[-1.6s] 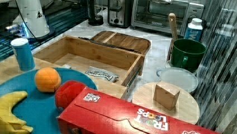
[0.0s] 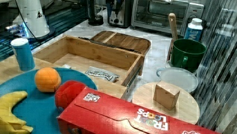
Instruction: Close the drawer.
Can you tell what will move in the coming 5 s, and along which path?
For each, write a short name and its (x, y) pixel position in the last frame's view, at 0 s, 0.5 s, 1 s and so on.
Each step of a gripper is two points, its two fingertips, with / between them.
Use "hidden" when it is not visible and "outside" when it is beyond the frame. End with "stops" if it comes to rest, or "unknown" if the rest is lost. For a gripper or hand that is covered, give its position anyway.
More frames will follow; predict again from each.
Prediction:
wooden drawer with black handle: (93, 64) (93, 64) (93, 64) (93, 64) (92, 64) (90, 65) (83, 71) (76, 77) (69, 85) (62, 91) (62, 91)
black robot gripper: (110, 16)/(117, 13) outside outside (118, 40)/(119, 40) (113, 44)/(115, 44) (108, 50)/(110, 50) (104, 55)/(106, 56) (99, 61)/(101, 61) (92, 69)/(94, 69) (85, 76)/(87, 76) (84, 75)/(86, 75)

